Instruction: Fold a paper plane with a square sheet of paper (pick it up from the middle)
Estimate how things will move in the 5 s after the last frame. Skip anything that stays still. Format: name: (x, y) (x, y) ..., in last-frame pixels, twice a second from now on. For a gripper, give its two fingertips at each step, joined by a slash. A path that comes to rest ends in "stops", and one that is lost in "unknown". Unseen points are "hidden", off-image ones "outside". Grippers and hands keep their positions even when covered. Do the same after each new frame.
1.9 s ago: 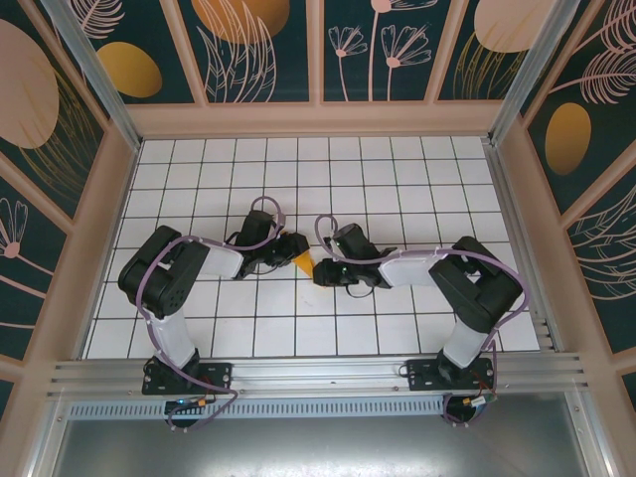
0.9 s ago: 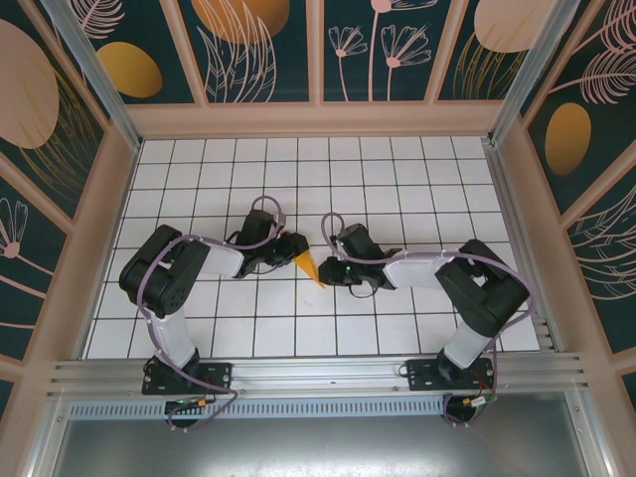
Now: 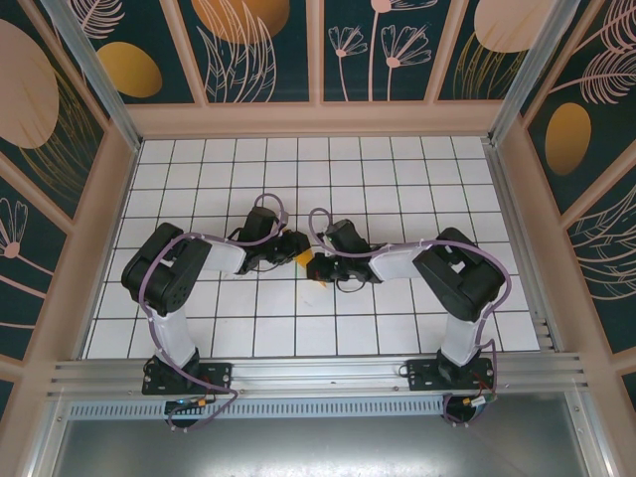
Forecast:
robot's left gripper: (304, 249)/(309, 246) (304, 249)/(309, 246) (305, 249)/(310, 245) (305, 248)/(310, 245) (306, 248)/(311, 245) (306, 248)/(311, 244) (306, 248)/(312, 244) (305, 247)/(313, 242) (303, 239)/(311, 234) (300, 243)/(308, 238) (278, 233)/(286, 226)
robot's right gripper: (308, 273)/(309, 273) (315, 275)/(316, 275) (322, 279)/(323, 280) (307, 271)/(308, 271) (315, 281)/(315, 281) (319, 279)/(320, 279) (309, 265)/(310, 265) stops

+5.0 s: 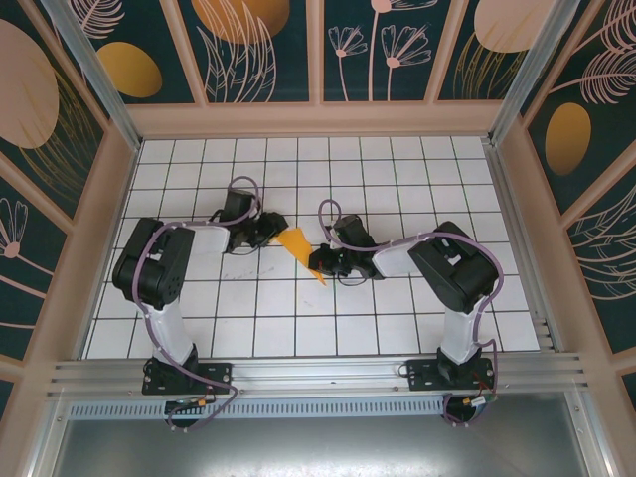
robot's left gripper: (277, 233)/(285, 226) (281, 219)/(288, 214) (295, 237)/(301, 233) (295, 237)/(301, 233) (295, 237)/(299, 234) (295, 237)/(300, 233) (295, 236)/(301, 232) (294, 235)/(300, 231) (279, 229)/(286, 223) (258, 219)/(267, 212) (282, 237)/(306, 231)
robot's right gripper: (309, 266)/(309, 266) (307, 266)/(308, 266) (307, 265)/(307, 266) (292, 254)/(292, 254) (312, 277)/(312, 277) (324, 285)/(324, 285) (297, 258)/(297, 258) (301, 265)/(301, 265) (301, 265)/(301, 265) (301, 268)/(302, 268) (337, 254)/(345, 258)

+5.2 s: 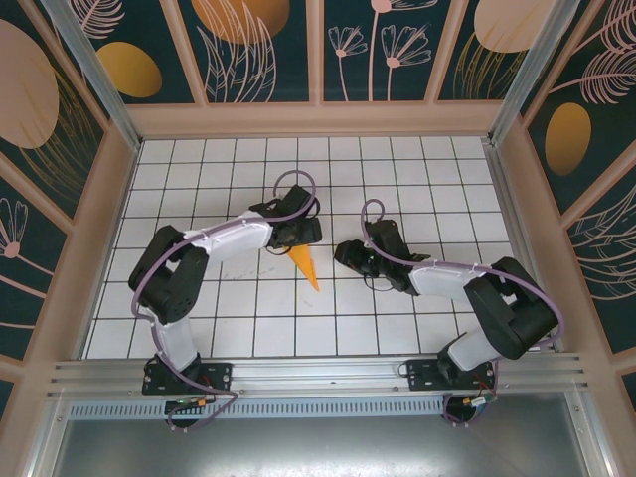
orange paper plane: (299, 253) (299, 254) (299, 255) (297, 255) (297, 256) (296, 256) (295, 257) (295, 258) (302, 251) (324, 228) (323, 235)
robot's left gripper: (287, 238)/(312, 233) (281, 243)/(303, 241) (276, 244)/(288, 243) (270, 248)/(278, 247) (273, 247)/(278, 246) (272, 250)/(277, 249) (273, 251)/(277, 250) (273, 251)/(277, 250) (275, 238)/(283, 236) (255, 235)/(266, 230) (253, 238)/(264, 233)
robot's right gripper: (336, 253)/(345, 257) (334, 252)/(343, 257) (325, 256)/(335, 261) (305, 254)/(317, 258) (302, 256)/(315, 260) (297, 259)/(309, 263) (294, 264)/(303, 264) (295, 266)/(301, 265) (305, 261)/(306, 261) (328, 229)/(329, 229) (328, 241)/(331, 241)

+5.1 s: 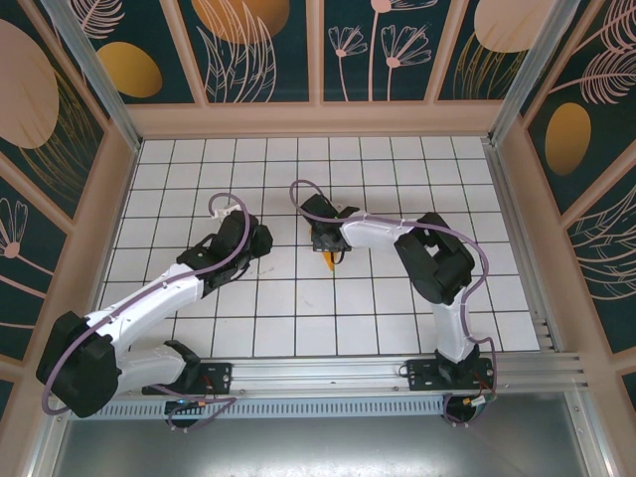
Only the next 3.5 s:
robot's left gripper: (252, 238)/(264, 234) (252, 239)/(264, 234) (251, 238)/(262, 233) (206, 232)/(237, 217) (154, 240)/(187, 224) (160, 231)/(195, 220) stops
robot's right gripper: (328, 241)/(331, 241) (325, 241)/(332, 242) (319, 232)/(332, 233) (372, 186)/(393, 192) (448, 226)/(471, 235) (433, 222)/(456, 226) (431, 215)/(464, 221) (431, 215)/(464, 221)

